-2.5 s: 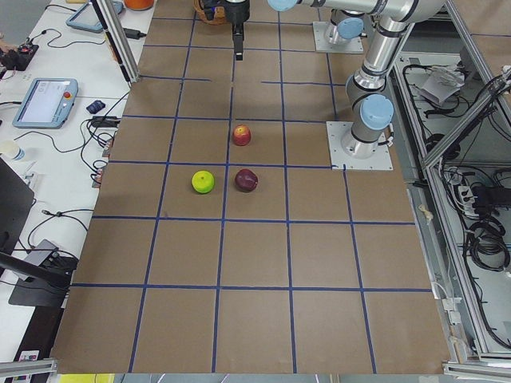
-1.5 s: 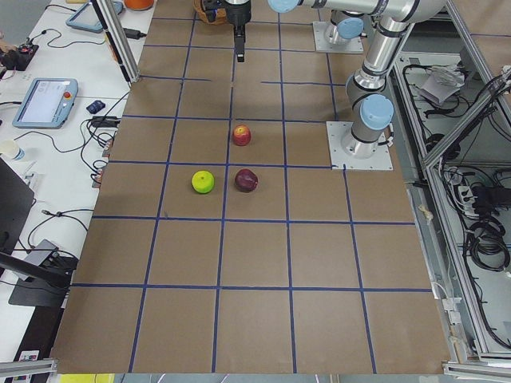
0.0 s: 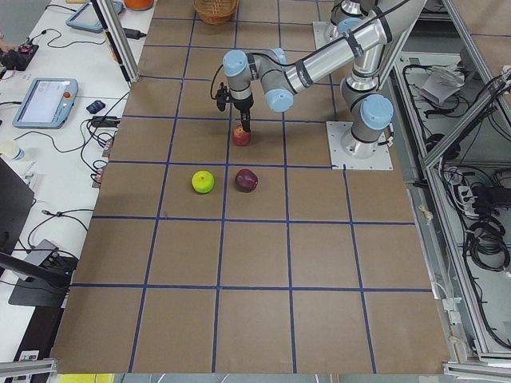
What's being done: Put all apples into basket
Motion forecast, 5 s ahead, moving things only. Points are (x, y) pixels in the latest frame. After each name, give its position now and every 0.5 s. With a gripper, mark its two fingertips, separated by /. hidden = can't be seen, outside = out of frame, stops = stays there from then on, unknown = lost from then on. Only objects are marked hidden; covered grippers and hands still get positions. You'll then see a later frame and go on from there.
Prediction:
red-yellow apple: (241, 136) (241, 136) (241, 136) (239, 130) (231, 110) (230, 95) (229, 81) (229, 76) stops
robot's left gripper: (249, 131)/(248, 115) (249, 140)/(249, 124) (244, 144)/(244, 127) (240, 142)/(241, 129) (230, 116)/(230, 102) (229, 82)/(230, 69) (232, 81)/(233, 67) (221, 84)/(220, 69) (214, 120)/(211, 100) (229, 172)/(229, 150) (241, 184)/(246, 163)
robot's right gripper: outside outside outside outside outside outside outside outside (232, 26)/(235, 16) (230, 56)/(234, 45) (227, 73)/(232, 62)

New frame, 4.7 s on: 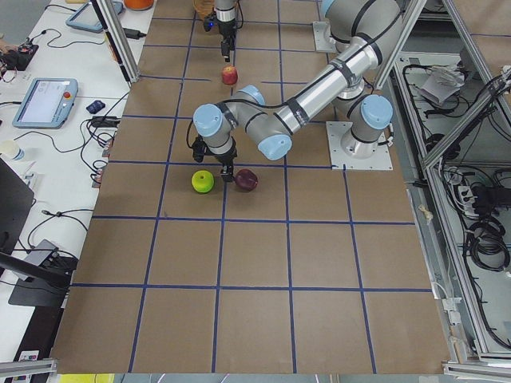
red-yellow apple: (229, 76) (229, 76) (229, 76) (227, 71) (224, 63) hidden hidden hidden hidden hidden (218, 0)
dark red apple: (246, 180) (246, 180) (246, 180) (243, 175) (236, 164) (233, 131) (229, 94) (230, 81) stops
robot's left gripper: (233, 180)/(235, 158) (244, 188)/(250, 167) (249, 192)/(254, 172) (248, 191)/(253, 176) (240, 176)/(245, 162) (231, 140)/(234, 128) (233, 100)/(233, 89) (232, 91)/(232, 81) (232, 87)/(233, 73) (224, 85)/(224, 70) (214, 106)/(213, 88)
robot's right gripper: (228, 64)/(233, 53) (227, 76)/(232, 65) (228, 79)/(232, 68) (228, 82)/(232, 71) (222, 71)/(227, 62) (210, 23)/(215, 15) outside outside outside outside outside

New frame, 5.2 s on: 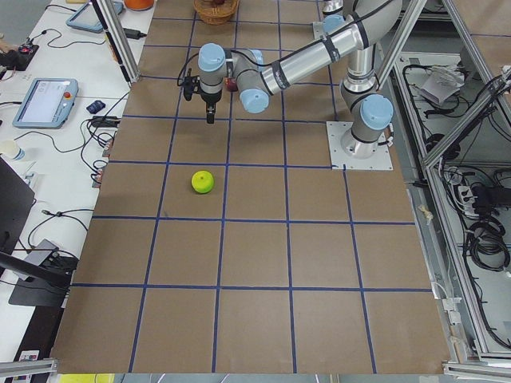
green apple: (203, 182) (203, 182) (203, 182) (203, 182) (203, 182) (208, 155) (215, 123) (220, 99) (225, 85) (229, 71) (231, 73)
robot's left gripper: (211, 122)/(212, 103) (203, 161)/(209, 142) (194, 183)/(201, 165) (197, 193)/(203, 174) (201, 192)/(204, 173) (201, 176)/(205, 159) (212, 137)/(215, 122) (219, 95)/(221, 81) (228, 74)/(227, 61) (228, 78)/(227, 64) (223, 80)/(221, 67)
robot's right gripper: outside (217, 10)/(214, 1) (224, 48)/(220, 39) (233, 79)/(229, 68) (237, 85)/(232, 74) (239, 89)/(235, 78) (229, 76)/(227, 67) (217, 25)/(219, 17) outside (218, 0)/outside (220, 8)/outside

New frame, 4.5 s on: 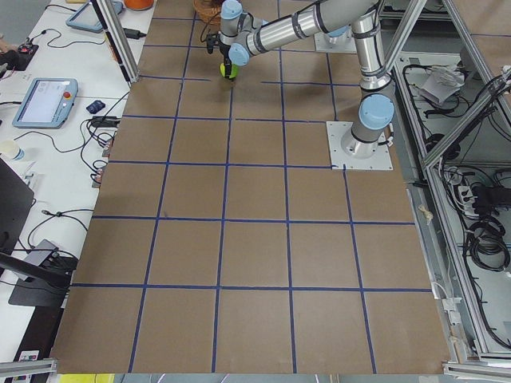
robot's left gripper: (227, 78)/(226, 65) (222, 80)/(221, 66) (221, 78)/(222, 63) (236, 65)/(237, 49) (239, 60)/(240, 43) (237, 65)/(237, 48) (240, 66)/(239, 49) (239, 66)/(238, 49) (239, 67)/(239, 50) (240, 69)/(239, 51) (244, 71)/(243, 55)
robot's right gripper: (217, 1)/outside (220, 8)/outside (223, 6)/outside outside (223, 5)/outside (226, 35)/(228, 26) (225, 63)/(229, 53) (227, 75)/(230, 65) (232, 79)/(235, 69) (231, 78)/(234, 69) (218, 43)/(222, 34)

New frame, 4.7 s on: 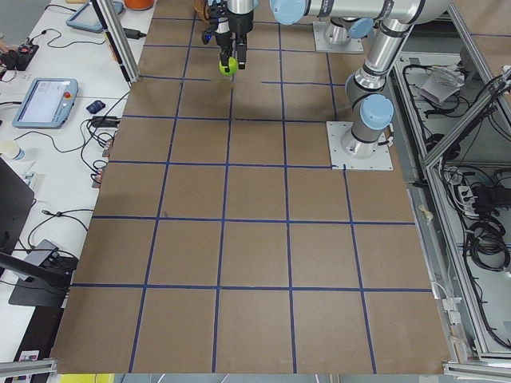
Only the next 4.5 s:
robot's right gripper: (228, 72)/(231, 64) (214, 25)/(218, 16) (214, 0)/outside (215, 4)/outside (220, 11)/(220, 2) (219, 6)/outside outside outside outside outside

